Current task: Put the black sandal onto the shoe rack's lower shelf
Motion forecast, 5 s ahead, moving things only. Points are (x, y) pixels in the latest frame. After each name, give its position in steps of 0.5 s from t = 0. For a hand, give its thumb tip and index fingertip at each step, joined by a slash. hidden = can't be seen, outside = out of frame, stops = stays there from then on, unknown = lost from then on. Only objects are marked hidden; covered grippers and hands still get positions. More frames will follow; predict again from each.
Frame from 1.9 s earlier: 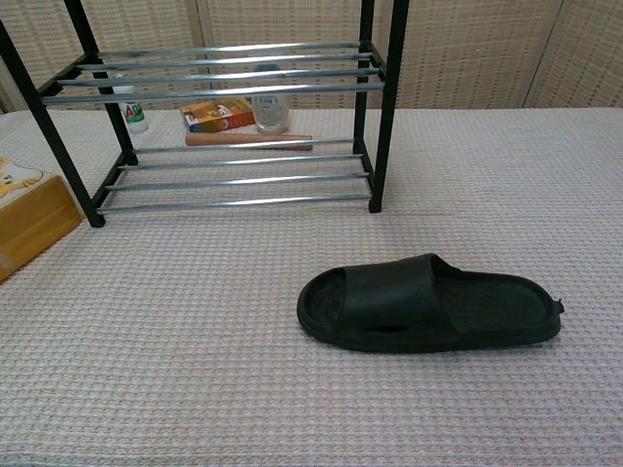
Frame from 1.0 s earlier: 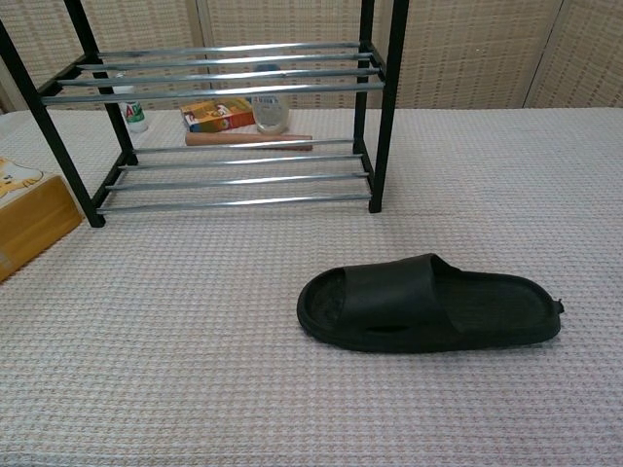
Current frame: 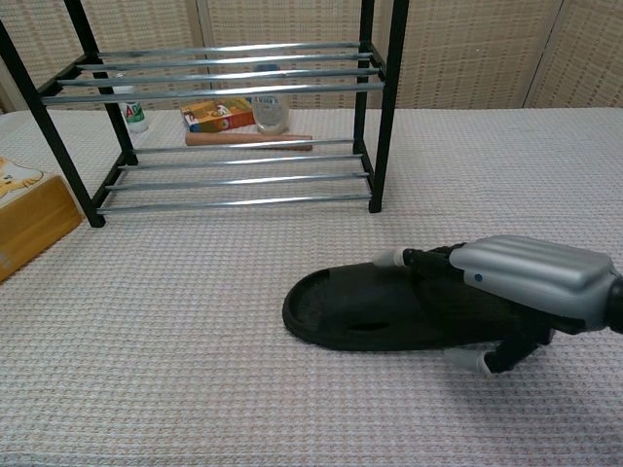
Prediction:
black sandal: (413, 306) (308, 288) (274, 280) (268, 278) (261, 281) (230, 294) (212, 301) stops
left robot hand: outside outside outside outside outside outside outside outside (36, 313)/(142, 260) (97, 328)/(213, 302) (135, 337)/(255, 322)
right robot hand: (446, 354)/(375, 262) (327, 331)/(270, 237) (328, 299)/(272, 205) (394, 280)/(340, 216) (398, 305)/(339, 253) (331, 356)/(261, 298) (346, 317)/(270, 245) (490, 215)/(409, 115) (618, 148)/(556, 22) (621, 159)/(584, 31) outside

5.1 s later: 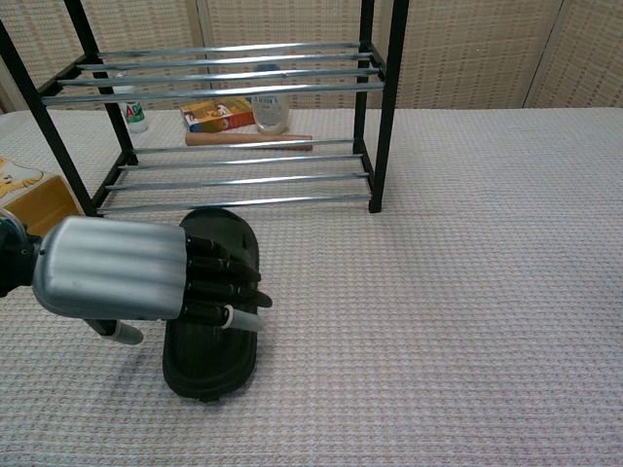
black sandal: (209, 302) (209, 302) (217, 303) (227, 303) (231, 273) (237, 224) (239, 179) (234, 159) (223, 149) (225, 159) (227, 164)
left robot hand: (141, 339)/(263, 325) (162, 340)/(260, 328) (171, 341)/(269, 336) (182, 341)/(278, 333) (183, 313)/(287, 297) (199, 265)/(296, 238) (212, 214)/(295, 190) (212, 188)/(285, 173) (203, 183)/(274, 168) (198, 182)/(279, 167) (184, 185)/(271, 160)

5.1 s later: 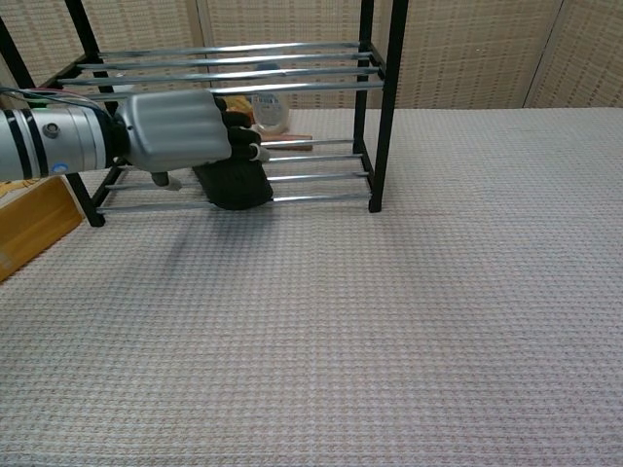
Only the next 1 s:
left robot hand: (180, 186)/(269, 158) (85, 192)/(173, 128) outside

